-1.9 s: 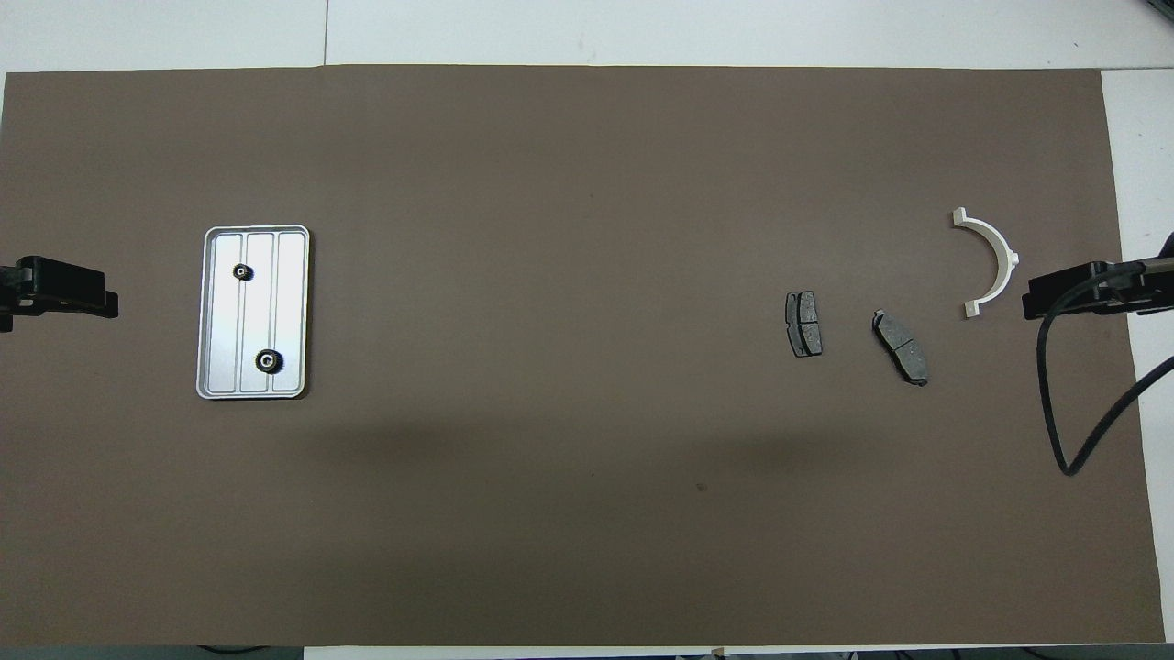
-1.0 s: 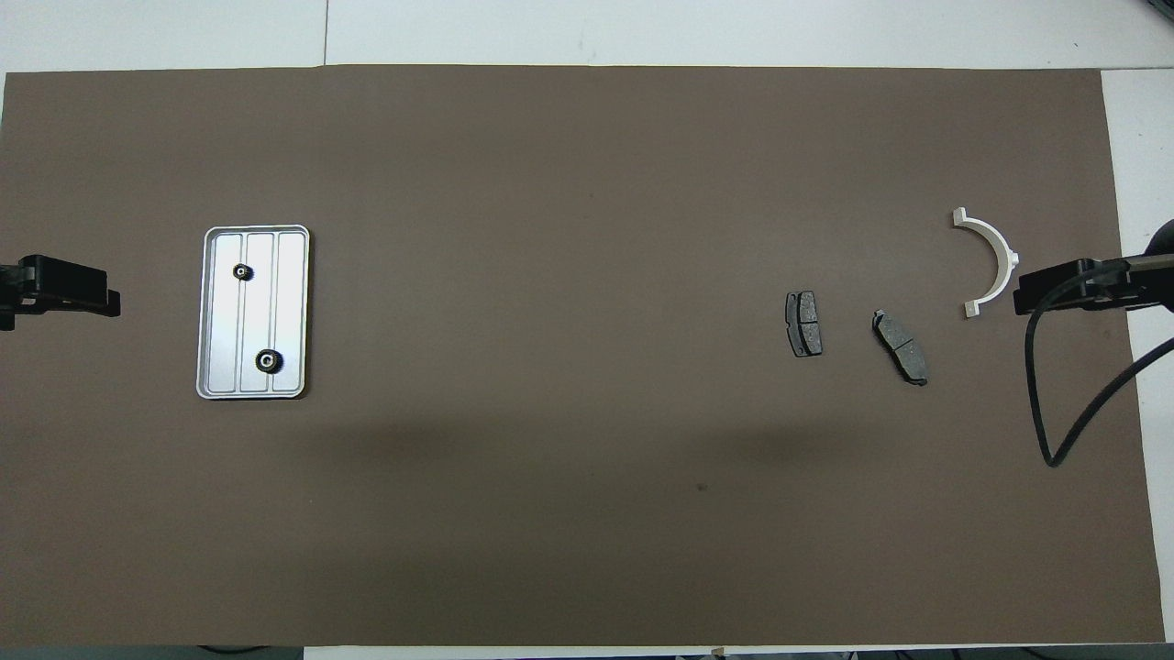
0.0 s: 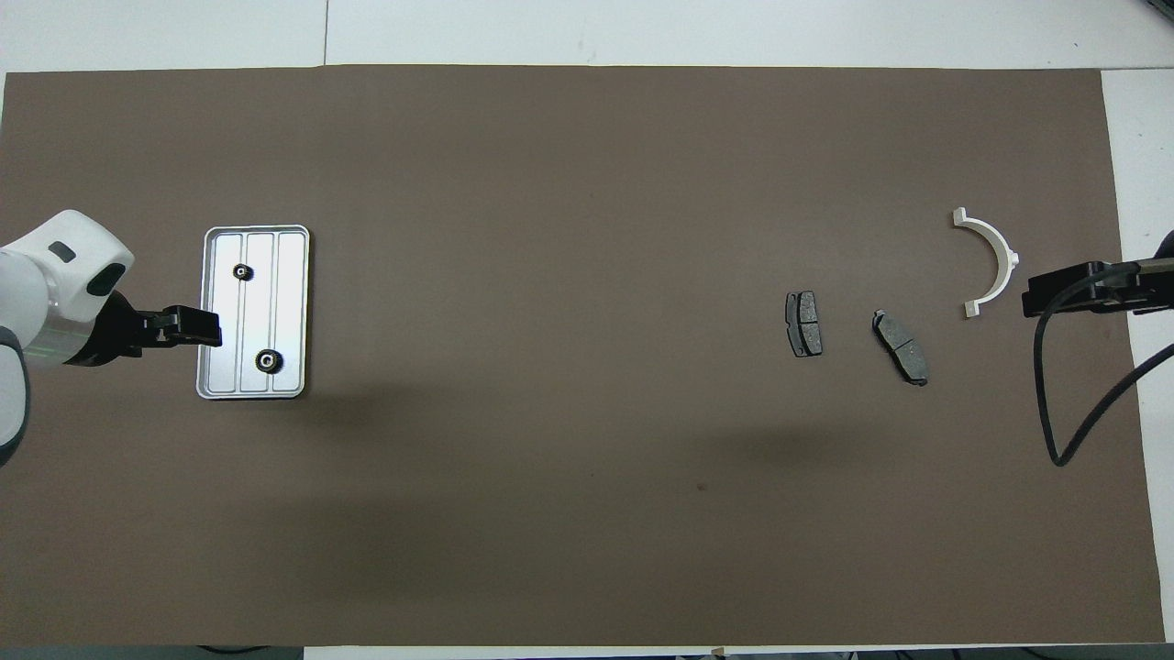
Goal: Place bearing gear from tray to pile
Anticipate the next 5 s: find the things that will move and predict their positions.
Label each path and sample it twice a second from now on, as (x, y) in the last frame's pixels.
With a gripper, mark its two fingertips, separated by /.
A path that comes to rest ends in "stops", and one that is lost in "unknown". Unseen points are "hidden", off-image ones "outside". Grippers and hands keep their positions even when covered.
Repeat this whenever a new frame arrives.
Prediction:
large black bearing gear: (268, 361) (268, 361) (268, 361) (268, 361) (268, 361) (268, 361) (270, 353) (319, 320) hidden hidden hidden
robot's left gripper: (210, 335)/(133, 346) (237, 332)/(185, 339) (258, 344)/(216, 350) (270, 346)/(229, 351) (287, 352)/(247, 358) (289, 353)/(249, 359) (281, 352)/(258, 356) (306, 307)/(281, 313) (443, 283)/(418, 293) (538, 274)/(517, 284) (587, 262)/(568, 275)
robot's right gripper: (1136, 302)/(1032, 304) (1134, 302)/(1030, 305) (1099, 284)/(1001, 288) (1099, 277)/(1001, 282) (1086, 284)/(991, 289) (1084, 284)/(989, 290) (1088, 283)/(994, 291) (1091, 282)/(996, 290) (1111, 277)/(1017, 287) (1109, 268)/(1014, 279) (1091, 254)/(999, 266)

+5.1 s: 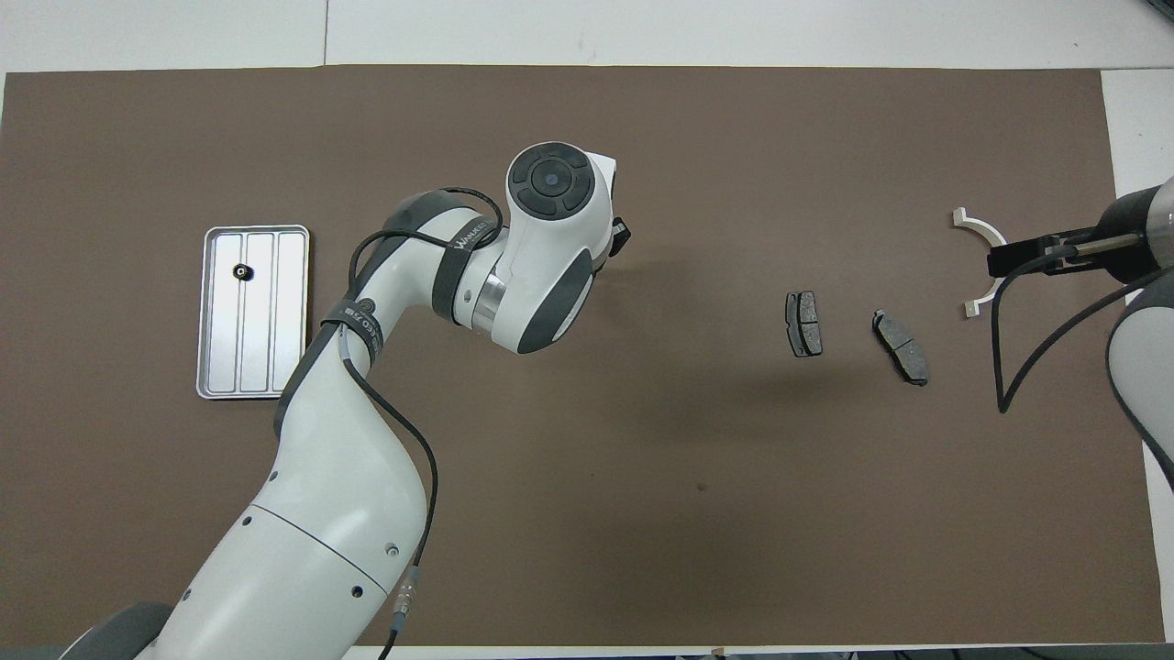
robot's left gripper: (591, 263)/(572, 275) (617, 286)/(598, 298) (611, 291)/(592, 303) (612, 255)/(562, 296) (503, 229)/(443, 266) (318, 234)/(262, 250) (235, 251)/(192, 255) (226, 248)/(184, 252) (238, 253)/(197, 259) (250, 259)/(210, 265) (252, 263)/(212, 269)
robot's right gripper: (1088, 252)/(996, 264) (1078, 248)/(988, 260) (1076, 250)/(986, 261) (1074, 249)/(984, 263) (1022, 228)/(940, 242) (814, 235)/(744, 244) (713, 261)/(642, 265) (647, 289)/(580, 292) (643, 287)/(577, 290) stops

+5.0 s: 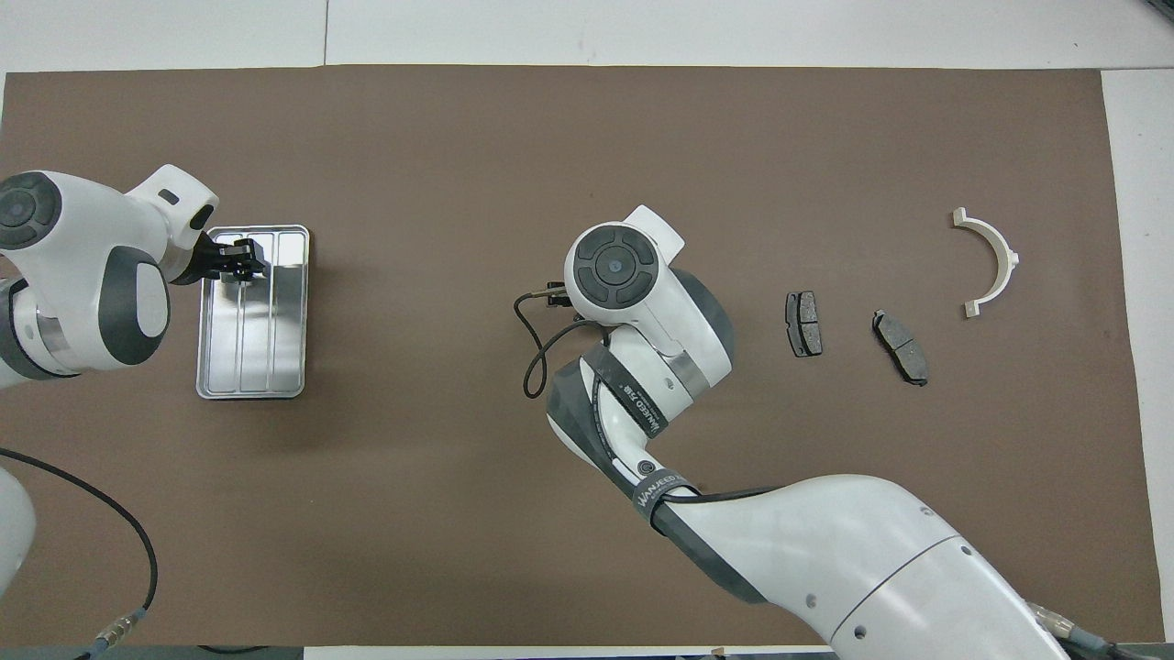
small black bearing gear: (242, 271) (242, 271) (242, 269) (247, 245) (266, 240) hidden hidden hidden hidden hidden hidden
robot's left gripper: (252, 262)/(212, 269) (251, 266)/(218, 272) (243, 266)/(227, 269) (246, 242)/(230, 246) (274, 241)/(258, 247) (431, 261)/(415, 269) (573, 266)/(559, 275) (606, 261)/(594, 271) (615, 275)/(603, 285) (610, 282)/(598, 292) (613, 262)/(572, 295)
robot's right gripper: (638, 293)/(575, 297) (636, 294)/(574, 298) (635, 297)/(578, 300) (629, 300)/(586, 303) (622, 293)/(599, 295) (753, 197)/(727, 201) (924, 165)/(898, 175) (952, 213)/(928, 221) (951, 234)/(927, 241) (942, 240)/(919, 247) (937, 241)/(914, 248)

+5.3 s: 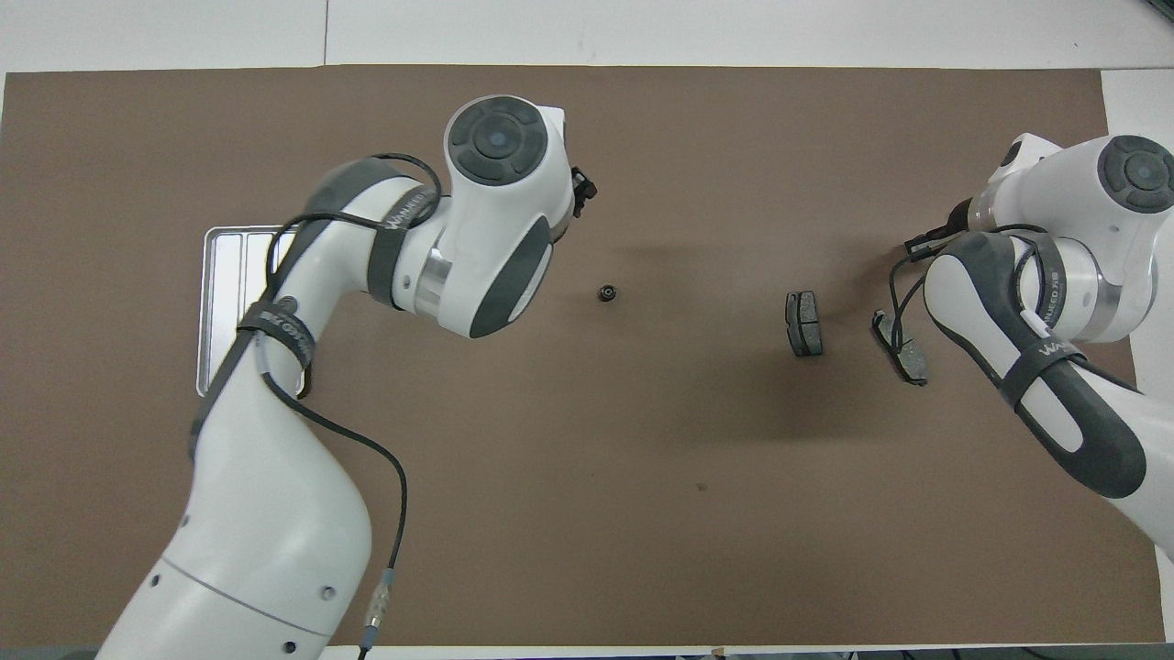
robot's left gripper: (567, 210)/(516, 258) (353, 171)/(283, 225) (186, 197)/(95, 244) (74, 226)/outside (58, 275)/outside (69, 291)/outside (73, 294)/outside (71, 299)/outside (67, 297)/outside (69, 297)/outside (69, 286)/outside
robot's right gripper: (935, 242)/(912, 250) (926, 248)/(905, 255) (940, 237)/(890, 252) (907, 195)/(850, 209) (777, 218)/(717, 225) (661, 274)/(591, 278) (644, 276)/(578, 279) (642, 280)/(578, 284) (643, 287)/(581, 290) (642, 292)/(581, 296) (622, 294)/(593, 295)

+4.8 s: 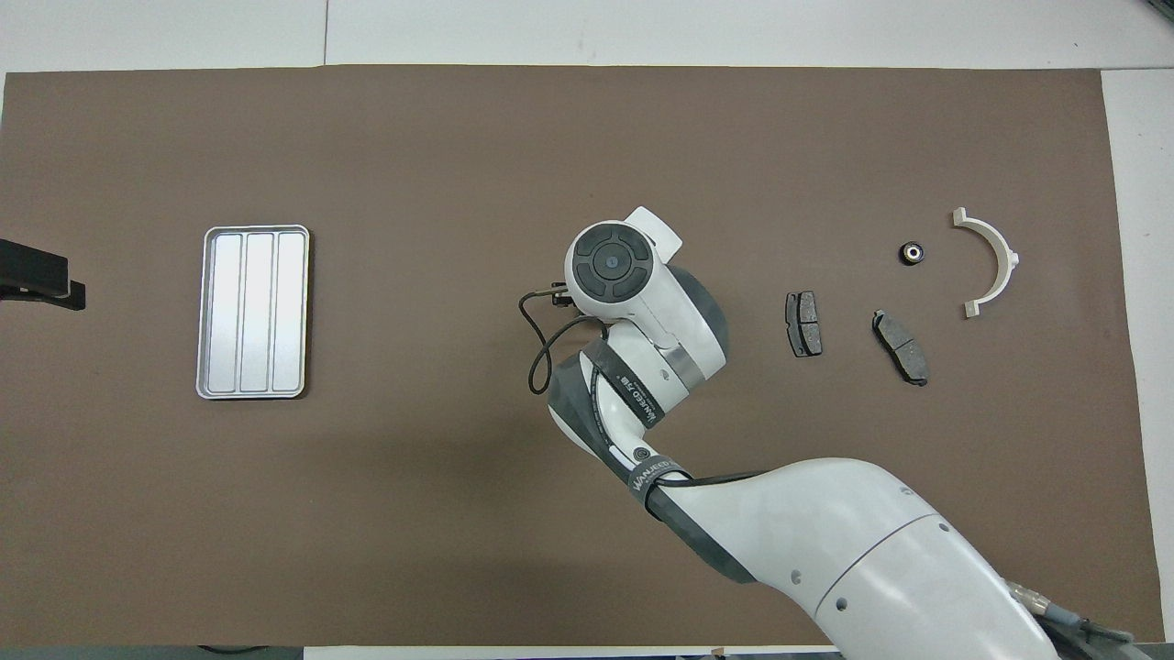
robot's left gripper: (70, 296)/outside (80, 289)/outside (95, 294)/outside (121, 296)/(17, 307) stops
robot's right gripper: (632, 294)/(586, 297) (617, 292)/(601, 293) (699, 228)/(682, 229) (862, 189)/(845, 194) (854, 235)/(838, 239) (856, 260)/(840, 265) (868, 266)/(852, 271) (891, 234)/(828, 251) (963, 190)/(883, 208) (1067, 230)/(963, 244) (1132, 260)/(1019, 269)

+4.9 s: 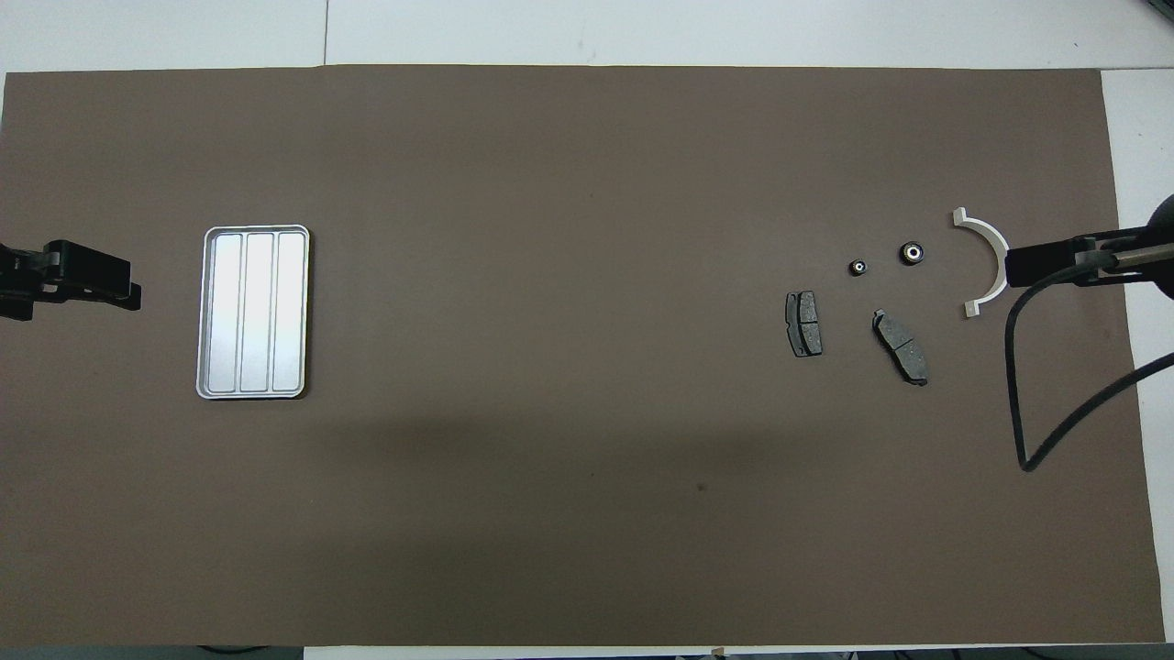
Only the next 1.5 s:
robot's right gripper: (1132, 256)/(1016, 268) (1129, 274)/(1020, 275) (1128, 275)/(1020, 276) (1115, 281)/(1009, 282)

